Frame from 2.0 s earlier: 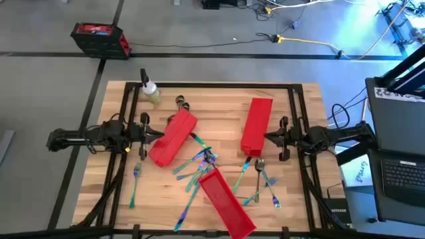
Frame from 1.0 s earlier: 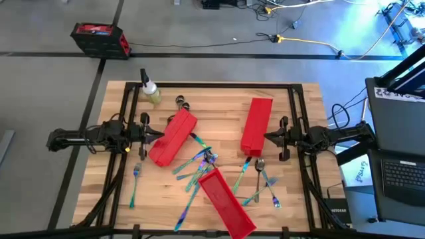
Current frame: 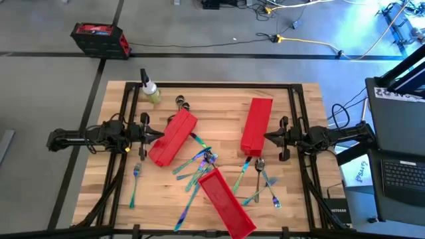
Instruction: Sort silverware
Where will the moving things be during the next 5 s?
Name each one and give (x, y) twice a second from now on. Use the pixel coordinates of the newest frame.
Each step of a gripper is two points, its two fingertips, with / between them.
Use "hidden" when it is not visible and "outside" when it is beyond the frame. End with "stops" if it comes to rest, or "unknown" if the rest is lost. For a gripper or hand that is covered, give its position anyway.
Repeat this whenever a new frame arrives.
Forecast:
red plastic tray: (173, 137) (173, 137) (173, 137) (173, 137) (173, 137) (173, 137) (173, 137) (174, 141) (173, 142) (175, 134) (179, 121)
robot's left gripper: (165, 135)/(165, 135) (165, 135)/(165, 135) (165, 135)/(165, 135) (162, 125)/(162, 125) (162, 114)/(164, 116) (170, 116)/(175, 119) (170, 121)/(175, 124) (173, 129)/(177, 131) (174, 129)/(175, 129) (174, 125)/(174, 125) (174, 111)/(174, 111)

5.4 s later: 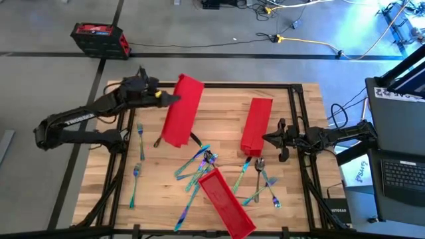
red plastic tray: (183, 110) (203, 109) (211, 108) (209, 108) (213, 109) (216, 110) (212, 111) (209, 112) (212, 112) stops
robot's left gripper: (182, 98)/(182, 98) (207, 96)/(207, 96) (215, 96)/(215, 96) (213, 95)/(213, 95) (212, 95)/(212, 95) (223, 96)/(223, 96) (217, 96)/(217, 96) (214, 98)/(214, 98) (216, 98)/(217, 98) (237, 96)/(237, 96) (228, 117)/(228, 117)
robot's right gripper: (262, 137)/(262, 137) (270, 127)/(270, 127) (274, 108)/(274, 108) (273, 106)/(273, 106) (264, 113)/(265, 113) (264, 114)/(264, 114) (265, 115)/(265, 114) (265, 115)/(265, 115) (265, 114)/(265, 113) (266, 124)/(268, 118) (270, 124)/(272, 121)

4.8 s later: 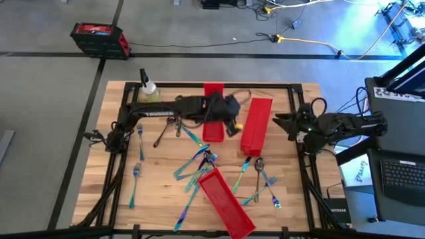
red plastic tray: (256, 127) (256, 127) (256, 126) (256, 126) (255, 125) (254, 123) (254, 122) (253, 121) (247, 114) (241, 107) (237, 102)
robot's left gripper: (234, 112)/(234, 112) (221, 115)/(221, 115) (210, 124)/(210, 124) (201, 126)/(201, 126) (200, 126)/(200, 126) (200, 123)/(200, 123) (200, 122)/(200, 122) (200, 122)/(200, 122) (199, 118)/(199, 118) (186, 105)/(186, 105) (172, 103)/(172, 103)
robot's right gripper: (272, 120)/(275, 116) (269, 123)/(272, 122) (271, 127)/(275, 127) (266, 128)/(270, 129) (259, 129)/(262, 130) (257, 123)/(260, 125) (256, 125)/(258, 126) (256, 122)/(256, 122) (257, 110)/(257, 110) (245, 87)/(245, 87) (244, 78)/(244, 78)

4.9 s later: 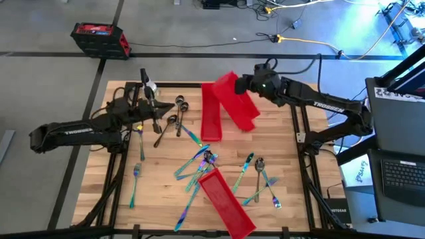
red plastic tray: (236, 101) (243, 108) (250, 114) (256, 119) (256, 119) (257, 119) (258, 118) (256, 111) (253, 100) (247, 97) (241, 99)
robot's left gripper: (175, 104)/(175, 104) (172, 103)/(172, 103) (172, 103)/(172, 103) (172, 104)/(172, 104) (172, 104)/(172, 104) (172, 105)/(172, 105) (172, 105)/(172, 105) (171, 102)/(171, 102) (168, 98)/(168, 98) (164, 102)/(164, 102) (165, 105)/(165, 105)
robot's right gripper: (243, 76)/(243, 76) (244, 79)/(244, 79) (256, 112)/(256, 112) (256, 124)/(257, 118) (251, 131)/(252, 124) (250, 129)/(250, 127) (250, 126)/(250, 126) (246, 115)/(246, 115) (242, 96)/(242, 96) (236, 95)/(236, 95) (233, 95)/(233, 95)

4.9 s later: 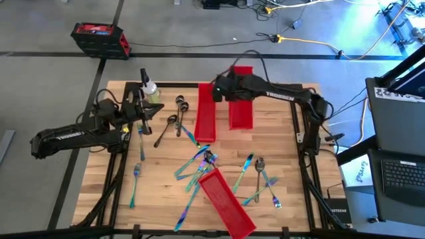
red plastic tray: (241, 98) (243, 100) (241, 103) (235, 108) (233, 111) (234, 111) (233, 111) (233, 112) (234, 114) stops
robot's right gripper: (230, 95)/(230, 95) (234, 92)/(234, 92) (231, 98)/(231, 98) (223, 101)/(223, 101) (222, 106)/(222, 106) (224, 106)/(224, 106) (223, 108)/(223, 108) (223, 109)/(223, 109) (223, 110)/(223, 110) stops

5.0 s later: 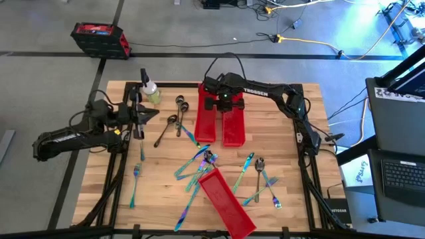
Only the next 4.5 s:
robot's left gripper: (161, 111)/(161, 111) (162, 113)/(162, 113) (162, 113)/(162, 113) (162, 113)/(162, 113) (162, 113)/(162, 113) (162, 114)/(162, 114) (163, 114)/(163, 114) (168, 137)/(168, 137) (176, 157)/(176, 157) (177, 157)/(177, 157)
robot's right gripper: (223, 112)/(223, 112) (223, 112)/(223, 112) (222, 111)/(225, 111) (222, 110)/(225, 110) (220, 101)/(223, 101) (205, 107)/(208, 105) (221, 184)/(224, 183) (230, 204)/(234, 202) (234, 202)/(237, 200) (233, 195)/(236, 193)

